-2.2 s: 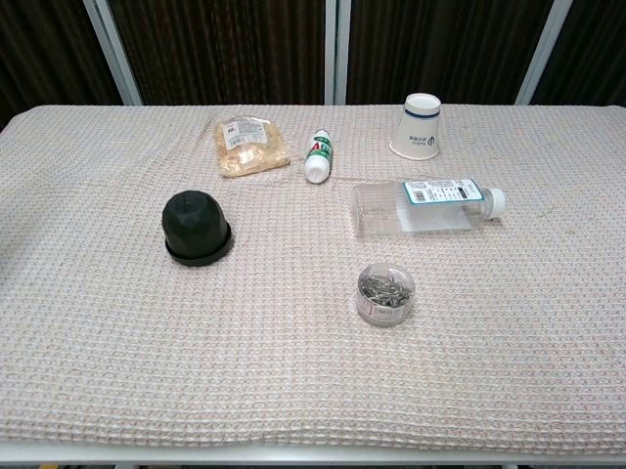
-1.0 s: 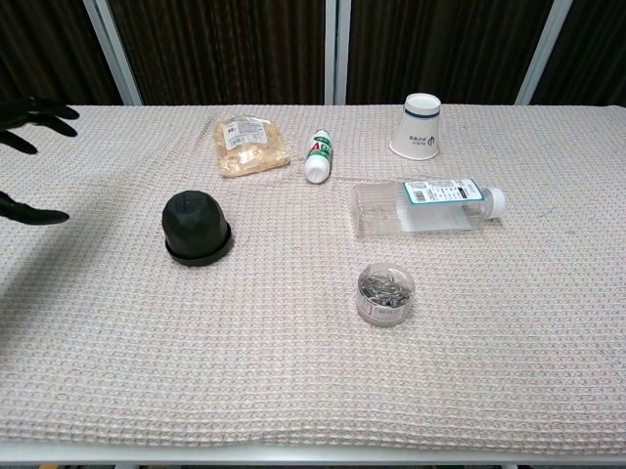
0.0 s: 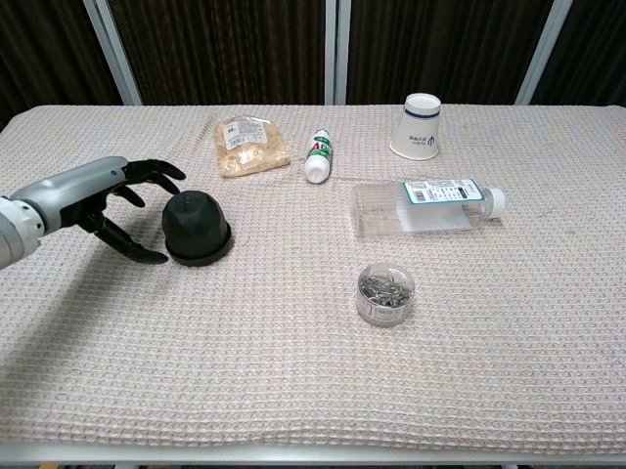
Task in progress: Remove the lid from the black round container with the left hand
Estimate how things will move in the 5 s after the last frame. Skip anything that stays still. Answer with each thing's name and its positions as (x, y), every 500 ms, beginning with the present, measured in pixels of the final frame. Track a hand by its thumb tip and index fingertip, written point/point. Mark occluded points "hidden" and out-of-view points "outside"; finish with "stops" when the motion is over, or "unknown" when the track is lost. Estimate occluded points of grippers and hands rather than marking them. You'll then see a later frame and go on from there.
black dome-shaped lid: (195, 225) (195, 225) (195, 225) (195, 225) (195, 224) (196, 214) (192, 132) (183, 81) (171, 152) hidden (203, 134)
black round container base with dice: (199, 239) (199, 239) (199, 239) (199, 239) (199, 238) (200, 228) (197, 148) (187, 100) (175, 169) hidden (206, 154)
left five-fingered robot hand: (167, 259)/(186, 177) (184, 267)/(204, 185) (190, 265)/(211, 186) (195, 270)/(215, 191) (199, 266)/(218, 194) (200, 254)/(219, 191) (194, 177)/(212, 107) (185, 129)/(201, 55) (174, 193)/(186, 125) outside (203, 180)/(221, 99)

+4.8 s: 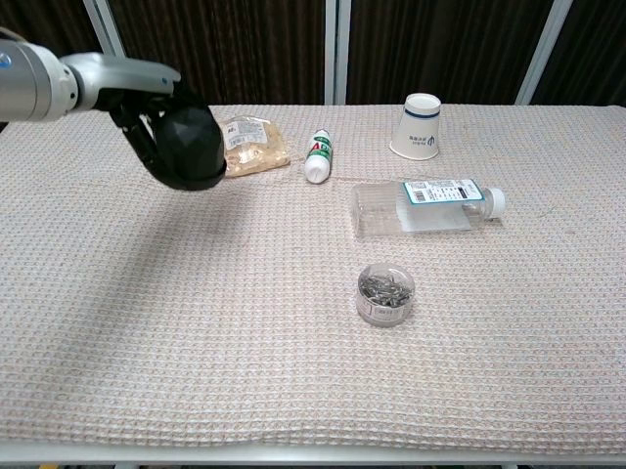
black dome-shaped lid: (190, 144) (222, 119) (239, 134) (196, 117) (241, 157) (181, 111) (147, 92) (229, 134) (190, 95) (236, 131) (212, 106)
black round container base with dice: (193, 162) (226, 141) (242, 153) (199, 135) (244, 175) (184, 127) (150, 108) (233, 151) (194, 114) (240, 151) (217, 125)
left five-fingered robot hand: (190, 187)/(206, 109) (224, 170)/(244, 83) (236, 183)/(265, 98) (193, 162)/(216, 85) (238, 204)/(264, 123) (180, 152)/(200, 80) (149, 133)/(164, 63) (230, 181)/(246, 99) (192, 143)/(204, 63) (234, 183)/(252, 95) (214, 156)/(227, 72)

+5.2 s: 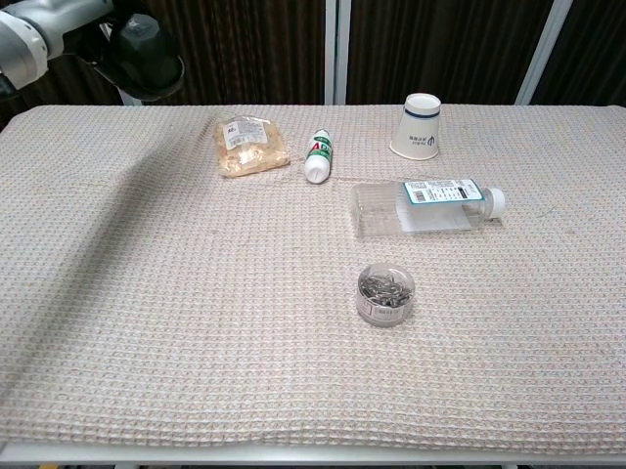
black dome-shaped lid: (146, 53) (267, 162) (157, 122) (168, 178) (196, 226) (202, 235) (204, 236) (193, 189) (171, 189) (153, 200) (153, 200)
black round container base with dice: (152, 71) (272, 183) (164, 140) (173, 194) (202, 242) (208, 250) stops
left five-fingered robot hand: (152, 98)/(158, 23) (261, 219)/(288, 120) (157, 167)/(172, 88) (169, 221)/(187, 149) (195, 261)/(223, 175) (196, 263)/(228, 167) (199, 254)/(229, 164) (187, 203)/(208, 109) (159, 188)/(177, 97) (134, 185)/(152, 99) outside

